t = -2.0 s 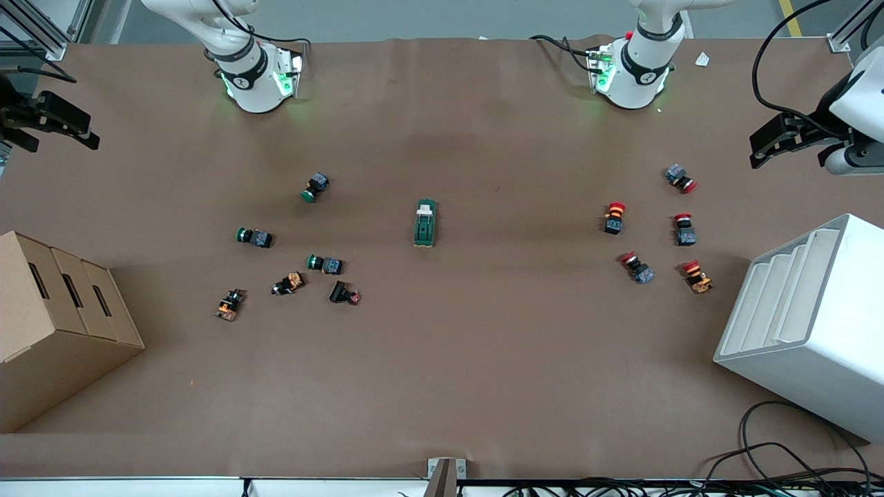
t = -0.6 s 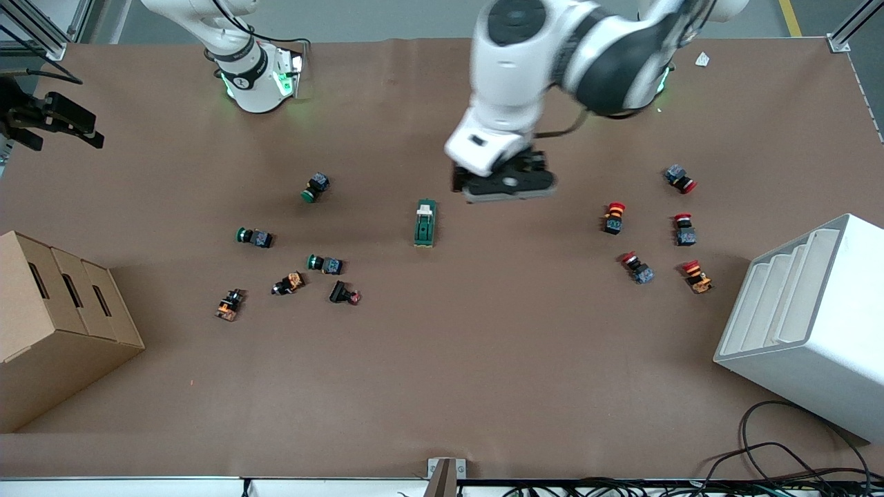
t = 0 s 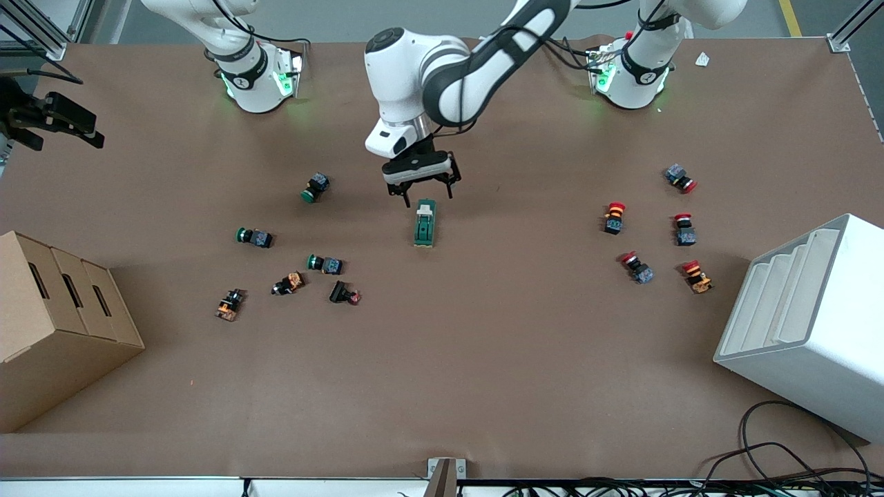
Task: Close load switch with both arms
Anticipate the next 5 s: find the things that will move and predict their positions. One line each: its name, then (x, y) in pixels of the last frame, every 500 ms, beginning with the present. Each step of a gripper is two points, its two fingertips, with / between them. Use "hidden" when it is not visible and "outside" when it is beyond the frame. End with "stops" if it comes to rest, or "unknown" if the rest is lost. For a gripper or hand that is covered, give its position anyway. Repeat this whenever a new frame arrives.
robot's left gripper: (410, 206)/(449, 197) (404, 216)/(440, 212) (403, 215)/(437, 213) (408, 217)/(442, 216) stops
robot's right gripper: (44, 146)/(101, 143) (44, 145)/(101, 142) (54, 158)/(110, 155) (135, 217)/(183, 221) (285, 222)/(323, 240) (376, 216)/(408, 233) (410, 210)/(439, 224) (417, 209)/(445, 224) (420, 209)/(447, 225) (422, 209)/(448, 226) (425, 220)/(452, 239)

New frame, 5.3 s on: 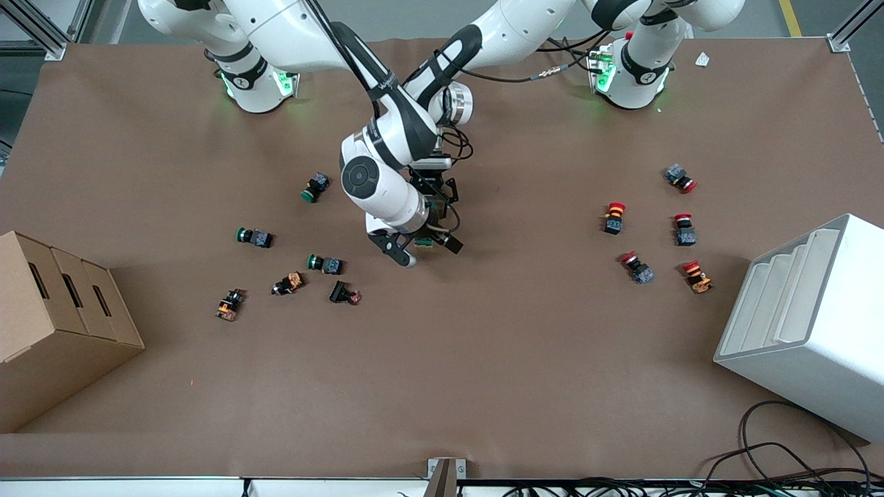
robot's left gripper: (411, 219)/(444, 220) (411, 220)/(444, 220) (411, 220)/(444, 221) (410, 221)/(443, 222) (410, 221)/(443, 222) (409, 225)/(442, 224) (396, 231)/(433, 226) (410, 236)/(455, 230) (481, 253)/(532, 246) (609, 254)/(666, 249) (708, 200)/(770, 202)
robot's right gripper: (431, 228)/(458, 247) (431, 236)/(458, 254) (429, 243)/(458, 257) (416, 262)/(445, 274) (397, 287)/(427, 298) (296, 295)/(334, 302) (154, 268)/(200, 269) (78, 219)/(128, 221) (59, 214)/(112, 216) (47, 212)/(102, 214) (53, 197)/(107, 198)

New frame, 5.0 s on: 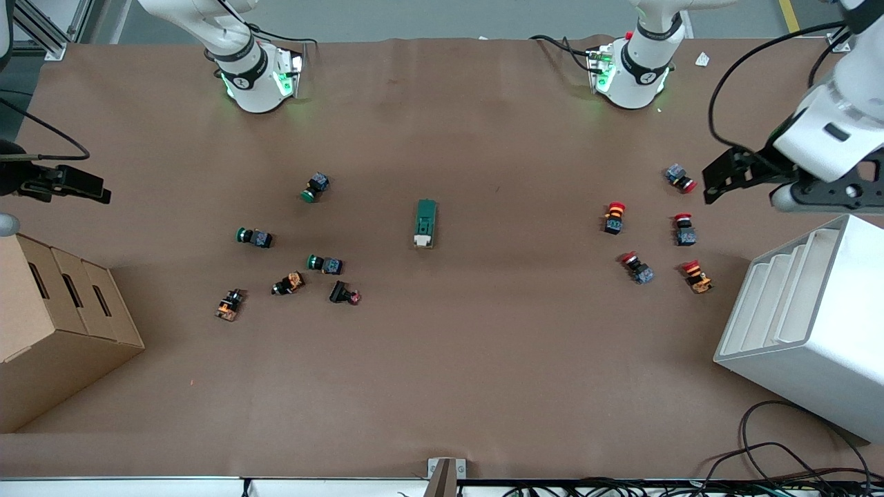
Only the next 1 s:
robot's left gripper: (707, 201)/(769, 202) (721, 163)/(781, 168) (719, 157)/(780, 162)
robot's right gripper: (53, 197)/(107, 198) (42, 188)/(97, 189) (51, 172)/(106, 172)

